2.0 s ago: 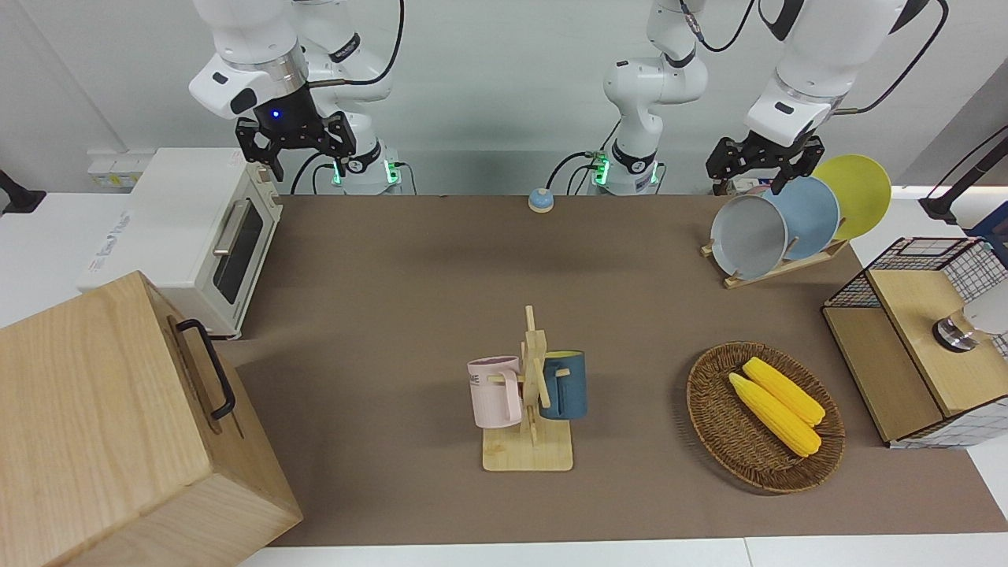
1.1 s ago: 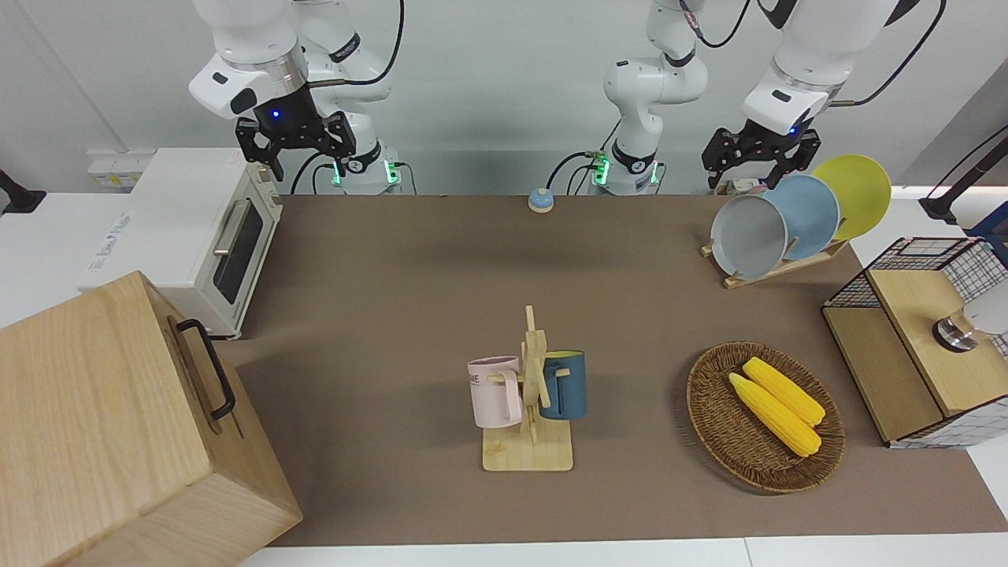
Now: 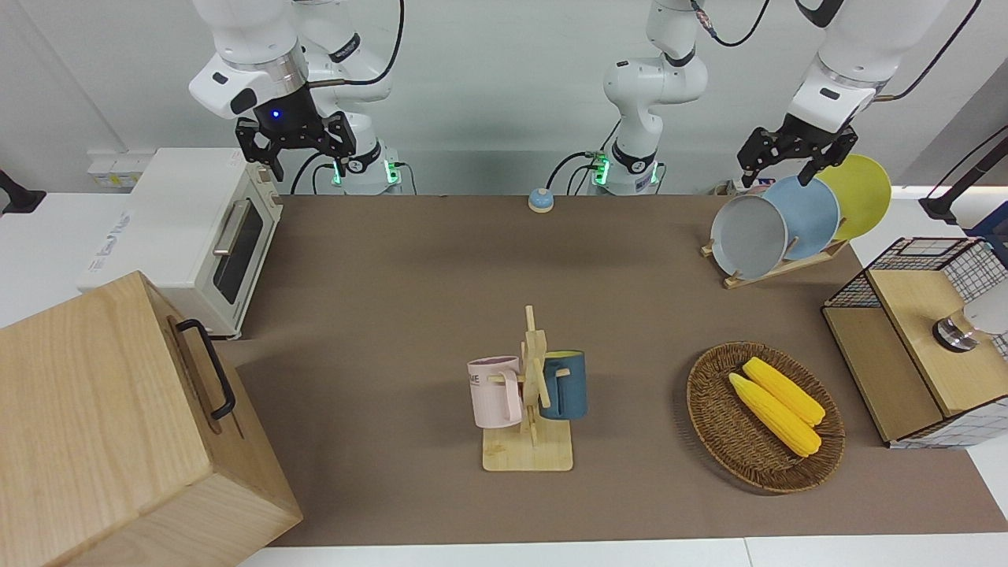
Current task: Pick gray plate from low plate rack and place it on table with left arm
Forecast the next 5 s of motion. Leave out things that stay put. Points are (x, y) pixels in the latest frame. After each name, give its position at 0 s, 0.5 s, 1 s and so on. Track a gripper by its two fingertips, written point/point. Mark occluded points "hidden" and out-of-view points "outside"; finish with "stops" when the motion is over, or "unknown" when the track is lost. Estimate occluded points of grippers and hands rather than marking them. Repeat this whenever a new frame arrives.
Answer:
robot's left gripper: (748, 184)/(800, 182) (762, 185)/(814, 183) (768, 189)/(818, 186) (765, 204)/(814, 200) (765, 211)/(811, 207) (761, 220)/(805, 216) (754, 229)/(797, 226) (753, 231)/(792, 228) (767, 232)/(775, 231) (767, 231)/(772, 231) (774, 217)/(779, 217)

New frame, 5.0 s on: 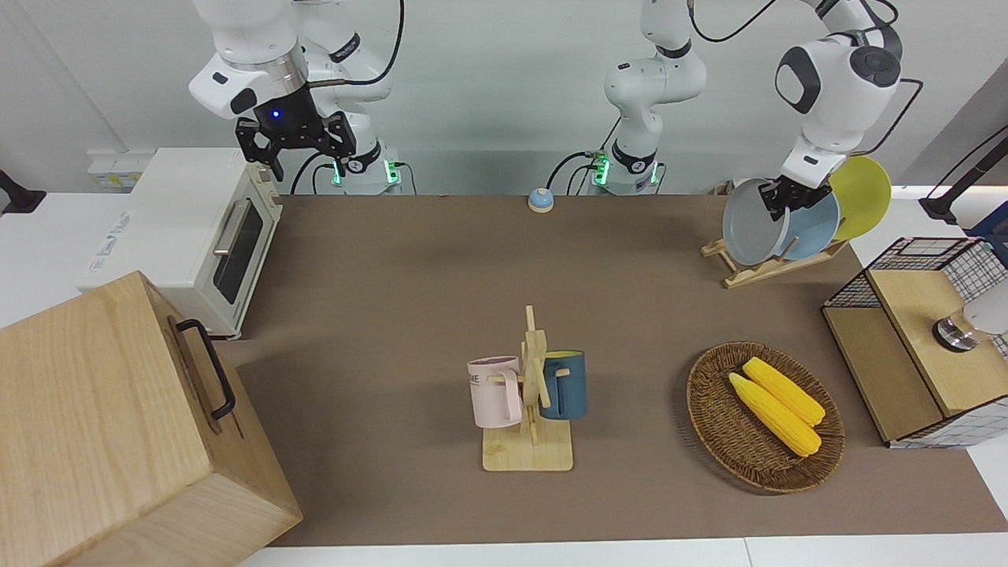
gray plate: (756, 222) (763, 195) (731, 184) (704, 194) (677, 221) (660, 235) (651, 242) (648, 244) (639, 250) stops
robot's left gripper: (774, 217)/(779, 217) (785, 189)/(790, 188) (753, 181)/(758, 180) (726, 193)/(730, 193) (699, 221)/(703, 222) (677, 237)/(681, 238) (670, 246)/(673, 247) (670, 248)/(673, 249) (660, 249)/(679, 255) (668, 246)/(699, 256) (714, 215)/(754, 220)

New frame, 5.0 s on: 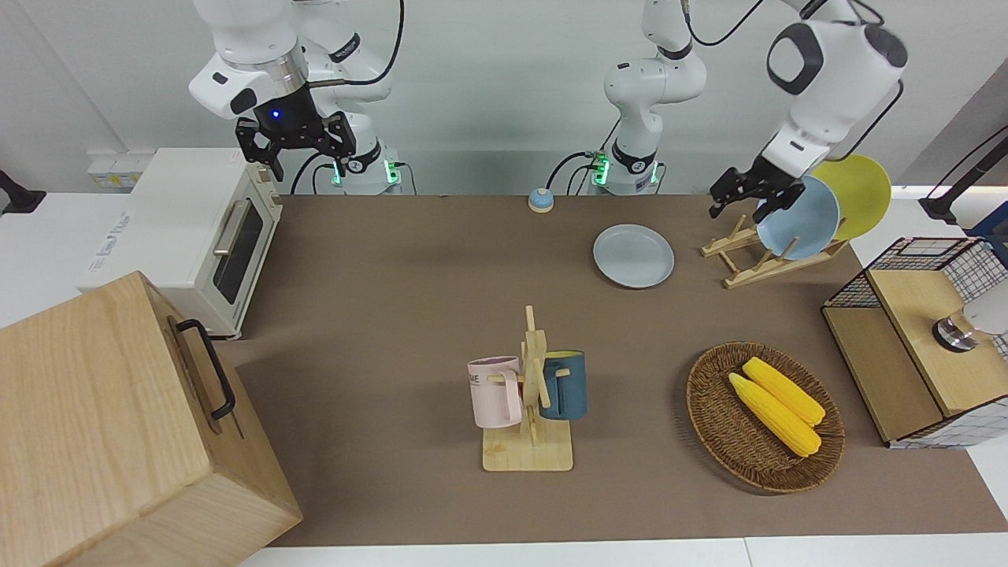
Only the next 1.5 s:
robot's left gripper: (714, 215)/(754, 220) (740, 190)/(787, 192) (728, 189)/(779, 190) (714, 198)/(766, 201)

